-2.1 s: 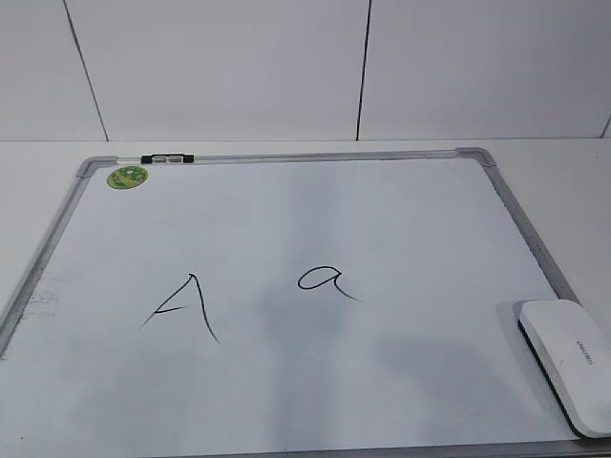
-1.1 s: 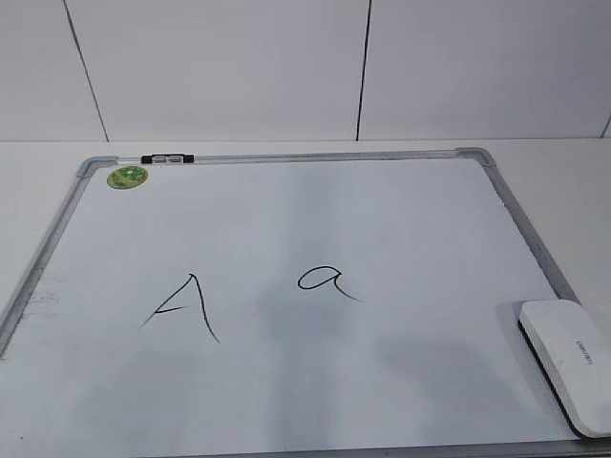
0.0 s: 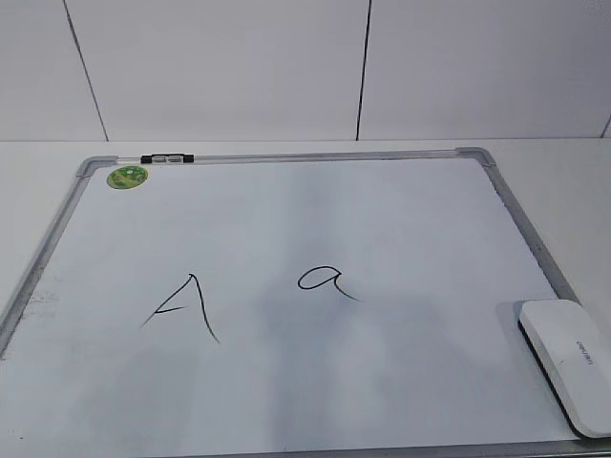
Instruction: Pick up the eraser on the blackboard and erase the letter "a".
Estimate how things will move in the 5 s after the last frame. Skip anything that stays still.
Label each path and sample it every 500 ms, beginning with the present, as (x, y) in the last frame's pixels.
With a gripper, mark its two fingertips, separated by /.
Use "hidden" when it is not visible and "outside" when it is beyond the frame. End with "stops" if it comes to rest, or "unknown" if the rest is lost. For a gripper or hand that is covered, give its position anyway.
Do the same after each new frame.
robot's right gripper: outside outside outside outside outside (579, 367)/outside (560, 369)/outside (553, 362)/outside (550, 373)/outside (544, 372)/(608, 369) (547, 370)/(605, 367)

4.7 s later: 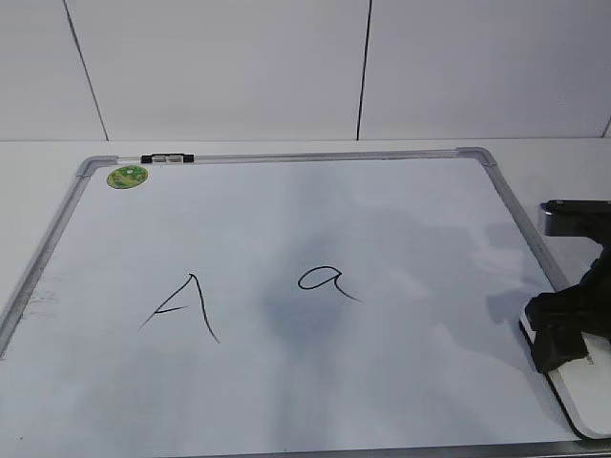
white board eraser: (576, 366) (576, 364) (580, 356) (596, 330) (609, 305) stops
robot's left gripper: outside outside outside outside outside outside outside outside (13, 217)/(49, 215) (46, 227)/(72, 227) (67, 250)/(90, 249)
robot's right gripper: (543, 370)/(607, 367) (547, 371)/(605, 367) (548, 353)/(606, 348) (581, 295)/outside (588, 305)/outside (591, 306)/outside (590, 306)/outside (590, 306)/outside (590, 306)/outside (587, 301)/outside (587, 301)/outside

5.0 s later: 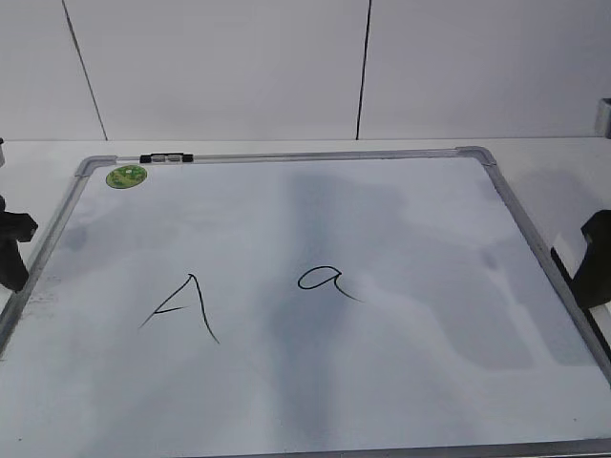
white board eraser: (609, 301) (609, 300) (609, 299) (520, 269) (403, 258) (377, 280) (323, 308) (329, 300) (344, 289) (374, 275) (433, 253)
robot's left gripper: (67, 251)/(90, 250) (76, 263)/(94, 262) (86, 261)/(88, 261) stops
robot's right gripper: (587, 301)/outside (586, 300)/outside (586, 300)/outside (493, 261)/(545, 251) (366, 257)/(407, 240) (343, 286)/(381, 267) (293, 316)/(329, 288) (295, 309)/(333, 283) (362, 269)/(399, 250) (291, 312)/(328, 283) (270, 250)/(312, 223)

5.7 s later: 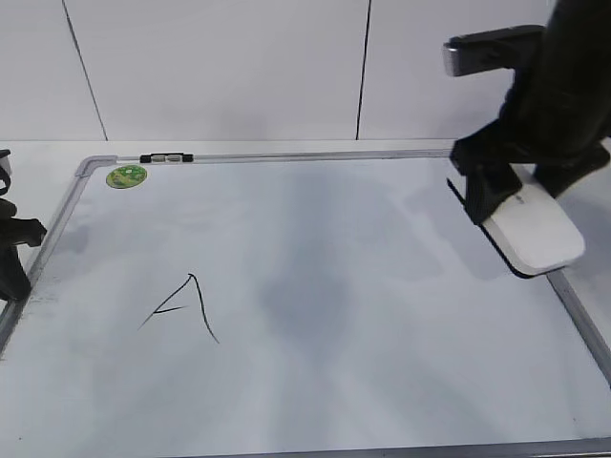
white board eraser: (517, 222) (560, 253) (549, 265) (530, 267) (524, 259) stops
robot's left gripper: (85, 262)/(88, 261) (85, 262)/(88, 261) (85, 262)/(88, 262) (85, 262)/(88, 262) (85, 262)/(88, 262) (85, 262)/(89, 262) (85, 262)/(89, 262) (85, 262)/(89, 262) (70, 251)/(103, 249) (48, 154)/(88, 152) outside
robot's right gripper: (468, 214)/(517, 198) (522, 246)/(576, 240) (515, 256)/(566, 252) (495, 256)/(542, 251) (489, 253)/(536, 248) (497, 254)/(543, 247) (491, 254)/(549, 247) (503, 200)/(561, 191) (504, 184)/(558, 175) (526, 128)/(587, 119) (609, 142)/outside

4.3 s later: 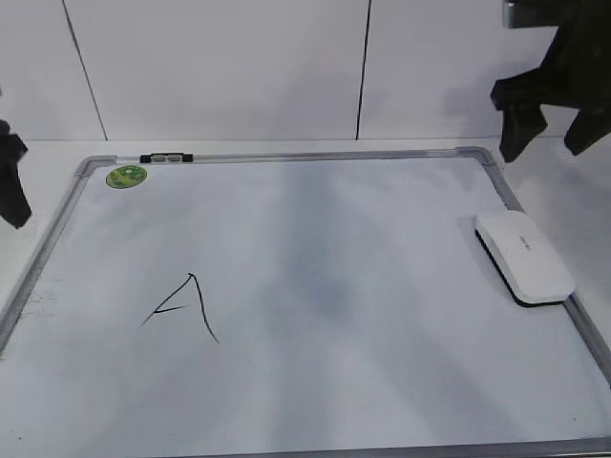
robot's left gripper: (64, 194)/(101, 192) outside/(33, 65) outside outside outside outside outside outside outside outside outside
robot's right gripper: (508, 157)/(564, 150) (579, 144)/outside outside outside outside outside outside outside outside outside outside

